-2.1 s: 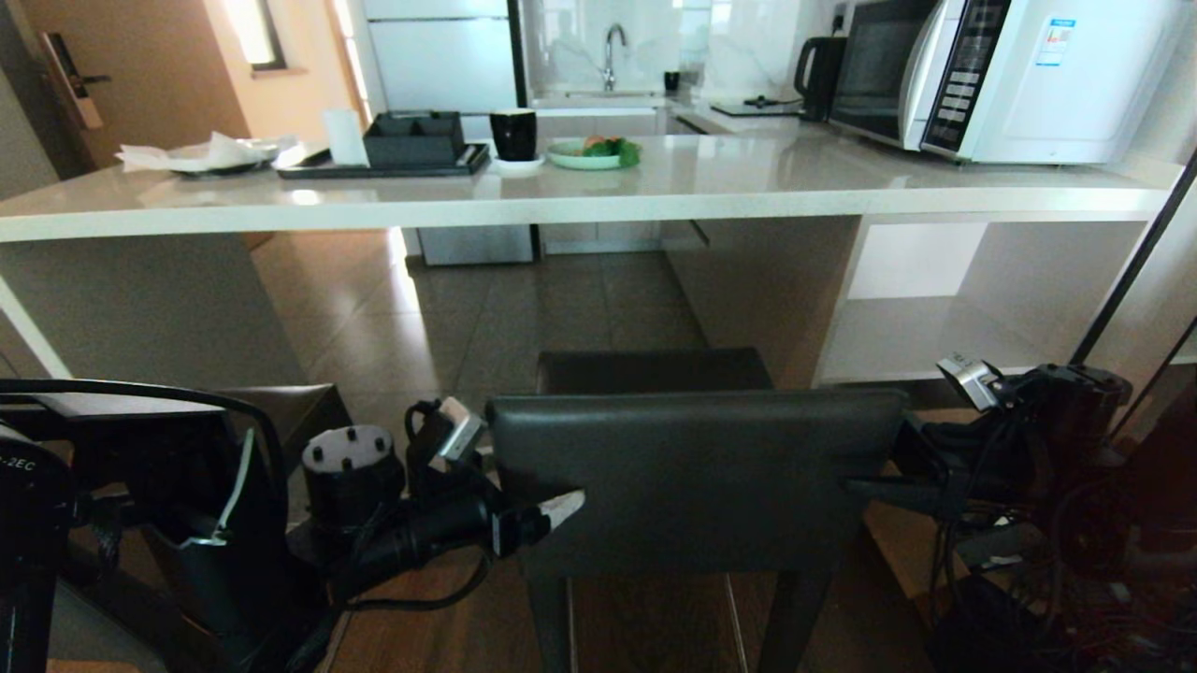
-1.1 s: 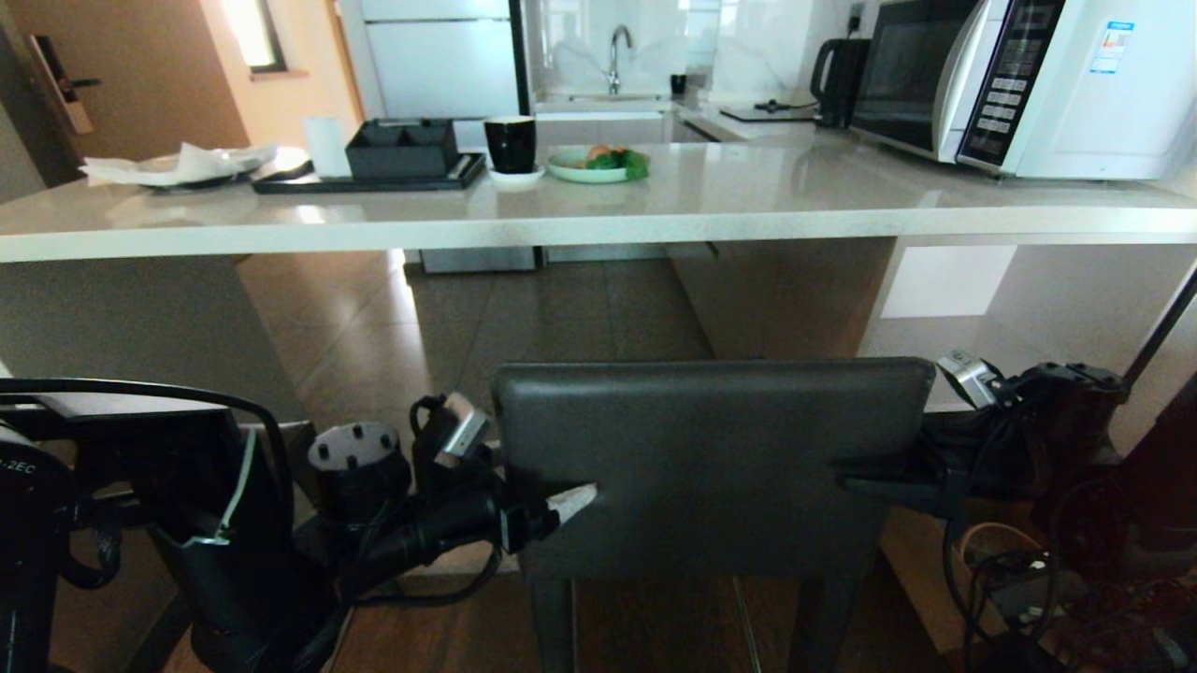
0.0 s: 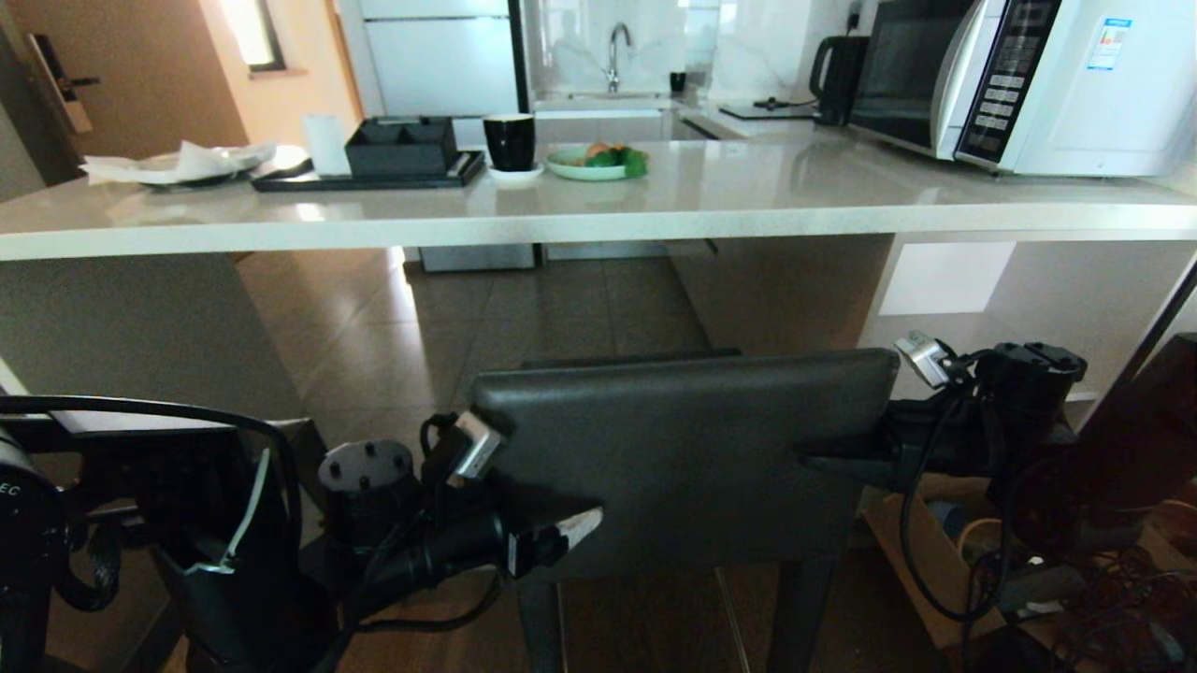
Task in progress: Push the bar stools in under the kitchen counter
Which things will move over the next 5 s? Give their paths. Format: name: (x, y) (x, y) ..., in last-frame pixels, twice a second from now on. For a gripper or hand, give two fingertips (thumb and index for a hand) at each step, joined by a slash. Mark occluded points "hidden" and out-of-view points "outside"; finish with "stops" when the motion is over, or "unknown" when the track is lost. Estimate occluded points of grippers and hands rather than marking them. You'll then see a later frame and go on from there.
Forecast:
dark leather bar stool: (681, 494) (688, 492) (694, 490) (701, 488) (707, 486) (686, 488) (665, 490) stops
dark leather bar stool: (116, 570) (116, 570) (116, 570) (116, 570) (116, 570) (116, 570) (116, 570) (116, 570) (111, 583) (101, 609) (98, 631)
robot's left gripper: (579, 457)/(642, 520) (594, 469)/(660, 533) (600, 475)/(667, 538) (606, 488)/(673, 551) (634, 508)/(702, 582) (593, 473)/(657, 534) (553, 451)/(616, 501) (544, 435)/(607, 481) stops
robot's right gripper: (792, 446)/(769, 388) (781, 438)/(765, 384) (777, 433)/(764, 381) (775, 425)/(766, 377) (802, 433)/(797, 384) (786, 466)/(775, 409) (777, 470)/(764, 410) stops

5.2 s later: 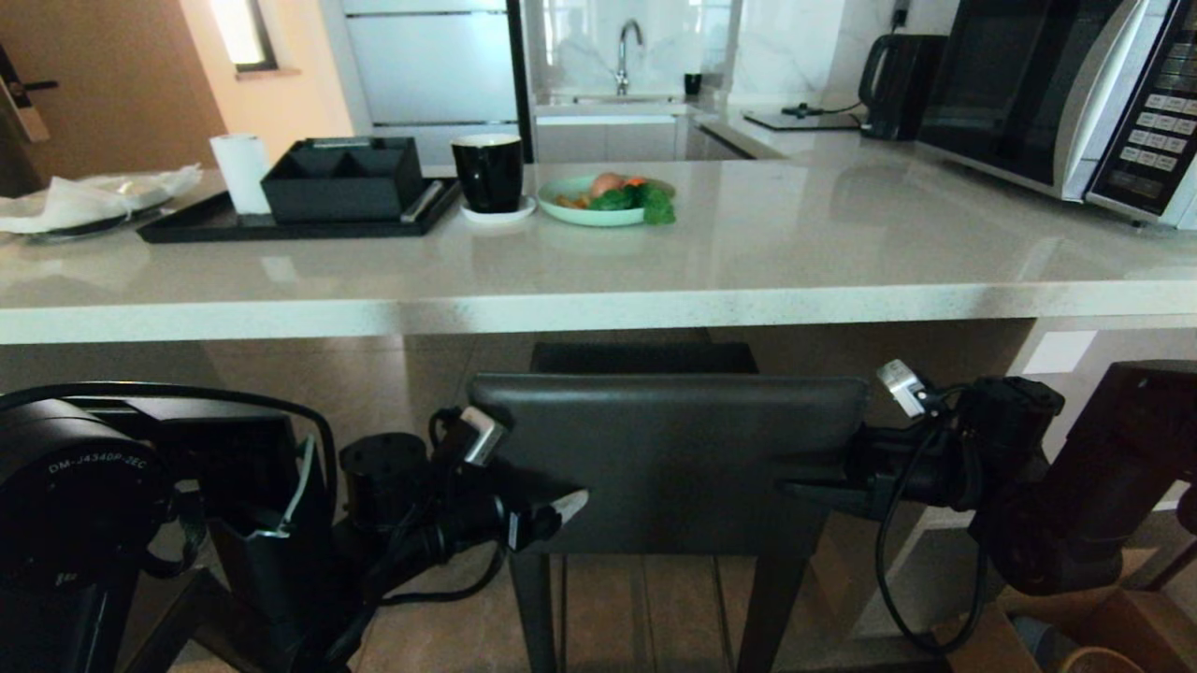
hand on the right: outside outside outside outside outside outside outside outside (270, 98)/(273, 106) (226, 82)/(224, 90) (181, 65)/(176, 74)
robot's left gripper: (548, 432)/(611, 479) (549, 431)/(613, 478) (527, 428)/(592, 474) (500, 440)/(566, 482) (470, 453)/(540, 502) (395, 459)/(474, 510) (244, 414)/(350, 450) outside/(33, 407) outside outside outside
robot's right gripper: (777, 469)/(765, 409) (777, 470)/(765, 410) (803, 460)/(792, 406) (837, 452)/(830, 402) (876, 467)/(867, 418) (951, 465)/(945, 412) (1127, 395)/(1082, 345) outside outside outside outside

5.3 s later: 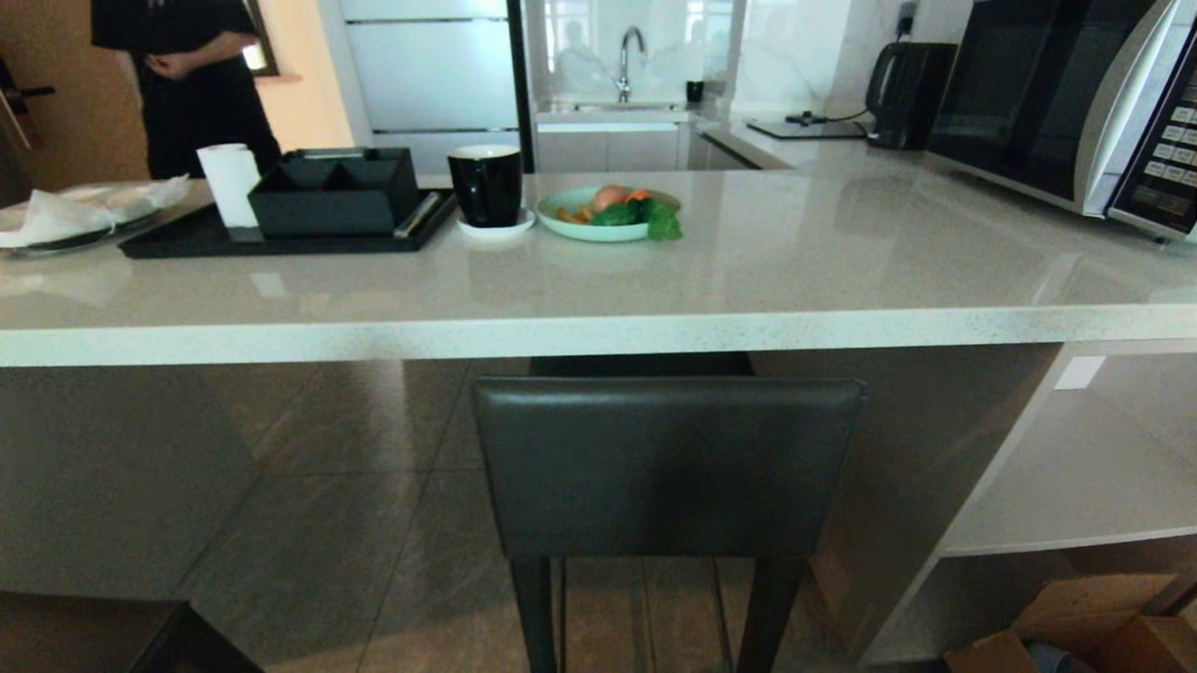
dark leather bar stool: (664, 492) (664, 492) (664, 492) (664, 492) (664, 492) (664, 492) (664, 492) (664, 492) (664, 492) (663, 490) (656, 467)
dark leather bar stool: (93, 647) (93, 647) (93, 647) (93, 647) (93, 647) (93, 647) (93, 647) (93, 647) (93, 647) (95, 645) (110, 621)
hand on the left: (168, 60)/(180, 71) (21, 65)/(32, 80) outside outside outside outside outside outside outside outside outside
hand on the right: (157, 56)/(150, 65) (15, 63)/(9, 76) outside outside outside outside outside outside outside outside outside

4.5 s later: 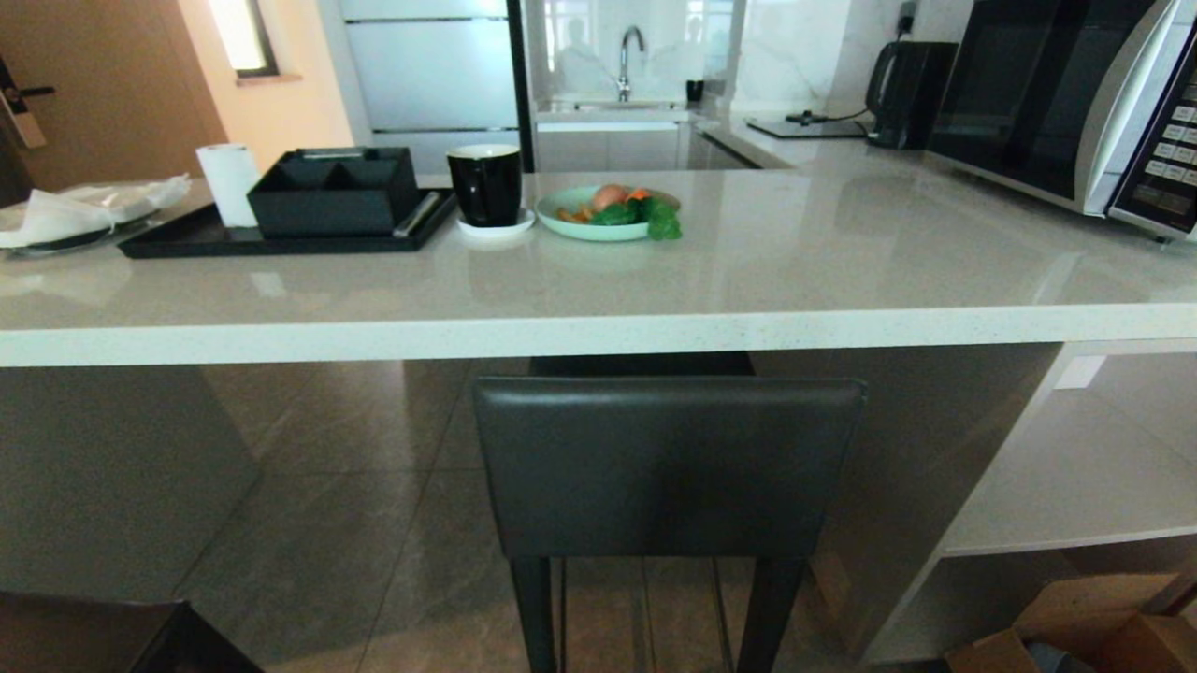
dark leather bar stool: (664, 492) (656, 469) (648, 446) (639, 407) (632, 370) (629, 360) (657, 359) (705, 359) (740, 359) (739, 351) (733, 342)
dark leather bar stool: (93, 647) (109, 622) (125, 598) (144, 571) (160, 549) (166, 543) (184, 543) (215, 546) (243, 548) (251, 542) (256, 535)

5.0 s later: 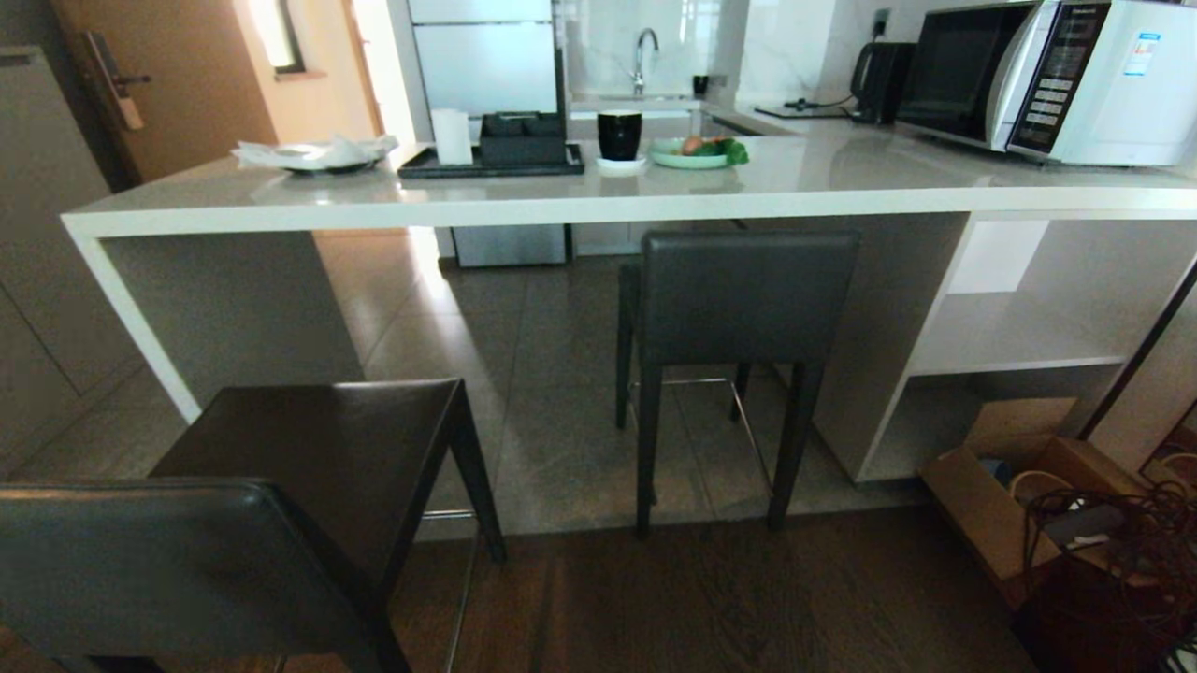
dark leather bar stool: (733, 342) (768, 342) (810, 341) (851, 340) (889, 339) (907, 338) stops
dark leather bar stool: (256, 535) (304, 537) (364, 540) (432, 542) (536, 542) (584, 542) (600, 542) stops
robot's left gripper: outside outside outside outside outside outside outside outside (14, 648)/(19, 648) (208, 488)/(211, 487) (316, 455)/(319, 455)
robot's right gripper: outside outside outside outside outside outside outside outside outside (1067, 484)/(1069, 483) (882, 447)/(883, 446)

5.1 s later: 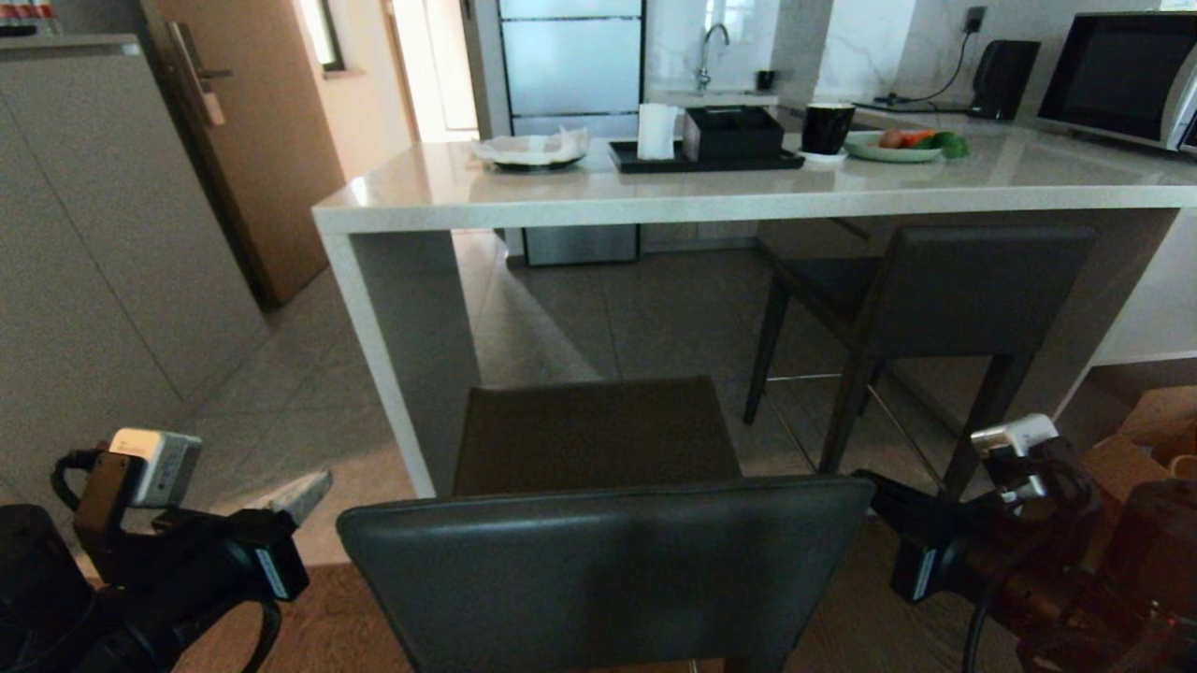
dark leather bar stool: (915, 335) (915, 335) (912, 335) (912, 334) (915, 333) (916, 333) (916, 333) (922, 338) (939, 355) (955, 371) (965, 381)
dark leather bar stool: (600, 542) (600, 542) (597, 539) (593, 533) (588, 521) (594, 508) stops
robot's left gripper: (338, 461)/(341, 461) (374, 493)/(376, 494) (402, 494)/(405, 495) (426, 489)/(428, 490) (439, 472)/(442, 473) (445, 426)/(447, 426) stops
robot's right gripper: (863, 454)/(865, 453) (837, 449)/(838, 449) (820, 467)/(822, 466) (783, 440)/(784, 440) (751, 406)/(752, 405) (756, 414)/(757, 414) (757, 415)/(759, 415) (750, 400)/(751, 400) stops

